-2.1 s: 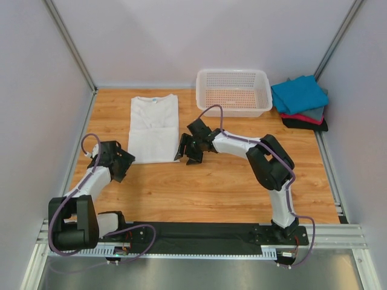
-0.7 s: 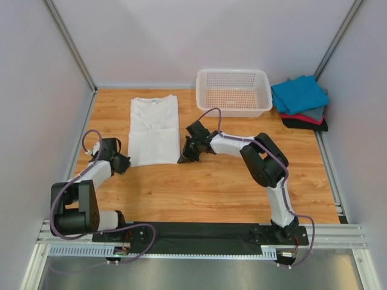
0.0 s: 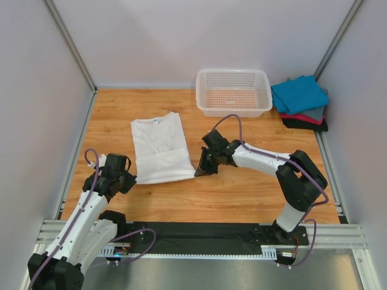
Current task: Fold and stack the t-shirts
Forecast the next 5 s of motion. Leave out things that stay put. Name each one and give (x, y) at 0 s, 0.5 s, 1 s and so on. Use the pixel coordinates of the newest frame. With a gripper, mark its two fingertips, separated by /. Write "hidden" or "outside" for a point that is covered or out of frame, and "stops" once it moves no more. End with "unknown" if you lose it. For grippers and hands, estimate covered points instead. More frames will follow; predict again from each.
white t-shirt: (162, 150) (167, 156) (170, 158) (170, 153) (169, 152) (168, 150) (164, 147) (161, 144) stops
robot's left gripper: (134, 182)/(134, 182) (142, 199)/(142, 199) (139, 178)/(139, 178) (137, 166)/(137, 166) (135, 156)/(135, 156) (136, 151)/(136, 151) (133, 143)/(133, 143) (123, 146)/(135, 132) (137, 119)/(137, 119) (142, 135)/(142, 135) (140, 136)/(140, 136)
robot's right gripper: (196, 175)/(196, 175) (208, 190)/(208, 190) (204, 163)/(204, 163) (201, 146)/(201, 146) (196, 135)/(196, 135) (192, 130)/(192, 130) (184, 122)/(184, 122) (171, 110)/(182, 114) (175, 115)/(177, 115) (183, 134)/(184, 134) (186, 136)/(187, 136)

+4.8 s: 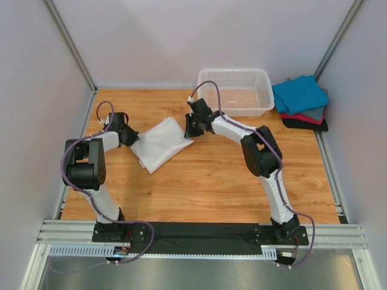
white t-shirt: (161, 144) (161, 144) (161, 144) (161, 144) (160, 143) (162, 143) (163, 143) (166, 143) (174, 145) stops
robot's left gripper: (139, 138)/(139, 138) (135, 121)/(135, 121) (136, 141)/(136, 141) (133, 144)/(133, 144) (131, 123)/(131, 123) (154, 130)/(154, 130) (167, 142)/(167, 142) (178, 151)/(178, 151) (168, 164)/(168, 164) (162, 148)/(163, 148) (140, 152)/(158, 146)
robot's right gripper: (186, 136)/(187, 136) (185, 129)/(186, 129) (187, 131)/(189, 131) (193, 147)/(194, 147) (194, 155)/(194, 155) (176, 124)/(176, 124) (177, 135)/(177, 135) (182, 137)/(182, 137) (190, 149)/(190, 149) (191, 147)/(207, 150) (194, 151)/(210, 158)

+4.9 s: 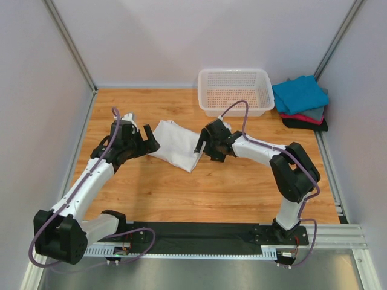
white t-shirt: (177, 146) (177, 146) (193, 150) (228, 157) (258, 146) (288, 136) (292, 120) (294, 102) (296, 98) stops
robot's left gripper: (141, 151)/(159, 146) (136, 151)/(154, 146) (135, 149)/(154, 144) (131, 144)/(151, 139) (127, 144)/(148, 141) (124, 144)/(145, 140) (117, 136)/(138, 130) (118, 137)/(139, 131) (118, 138)/(138, 131) (119, 134)/(139, 127) (119, 133)/(139, 125)
robot's right gripper: (195, 152)/(211, 158) (192, 150)/(201, 156) (208, 152)/(208, 152) (250, 157)/(250, 157) (283, 139)/(283, 139) (301, 120)/(301, 120) (304, 98)/(304, 98) (311, 82)/(311, 81) (309, 75)/(309, 75) (308, 80)/(316, 68) (314, 56)/(337, 42)

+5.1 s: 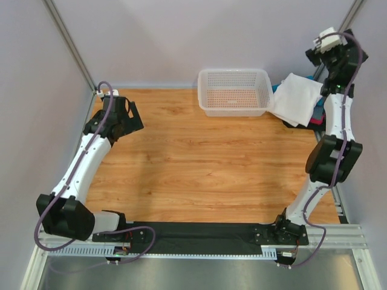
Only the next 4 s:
robot's left gripper: (118, 132)/(139, 125) (120, 120)/(142, 117) (125, 137)/(145, 136) (123, 138)/(143, 137) (122, 138)/(143, 136) (122, 138)/(143, 136) (122, 138)/(142, 136) (114, 163)/(132, 156) (112, 168)/(130, 159)
robot's right gripper: (318, 47)/(344, 34) (318, 75)/(348, 79) (284, 145)/(303, 157) (287, 137)/(304, 149) (290, 130)/(308, 141) (290, 128)/(308, 139) (290, 129)/(308, 140) (279, 152)/(294, 164) (278, 158)/(291, 170)

